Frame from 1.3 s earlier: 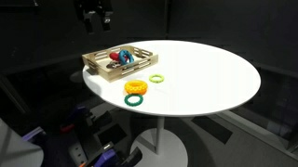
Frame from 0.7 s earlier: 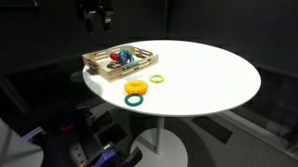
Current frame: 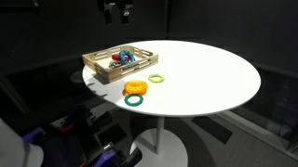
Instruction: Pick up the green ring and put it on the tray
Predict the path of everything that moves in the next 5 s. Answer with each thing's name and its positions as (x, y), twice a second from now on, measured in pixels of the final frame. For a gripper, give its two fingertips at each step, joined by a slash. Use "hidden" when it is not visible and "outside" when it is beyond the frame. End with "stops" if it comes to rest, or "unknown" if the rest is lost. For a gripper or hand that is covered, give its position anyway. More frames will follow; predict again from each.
light green ring: (156, 78) (156, 78) (156, 78) (156, 78) (156, 78) (156, 78) (156, 78) (156, 78) (156, 78) (157, 77) (152, 71)
gripper: (125, 25)/(111, 26) (140, 38)/(128, 36) (151, 51)/(141, 45) (151, 52)/(140, 47) (153, 61)/(144, 54) (158, 71)/(150, 64) (163, 77)/(155, 69) (161, 80)/(154, 72) (160, 82)/(153, 74) (160, 81)/(154, 75) (155, 75)/(151, 69)

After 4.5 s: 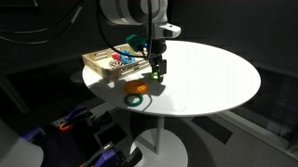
light green ring: (157, 77) (152, 71) (144, 66) (136, 60) (128, 55) (126, 60) (123, 64) stops
blue ring: (127, 58) (127, 58) (127, 58) (127, 58) (127, 58) (122, 58) (118, 58) stops
gripper: (160, 82)/(154, 75) (156, 76)/(151, 69) (150, 64)/(146, 58) (140, 58)/(136, 52) (131, 59)/(126, 53) (124, 64)/(120, 58) (126, 65)/(120, 58) (129, 63)/(123, 56) (136, 54)/(129, 48) (139, 44)/(130, 40) (128, 30)/(120, 29)

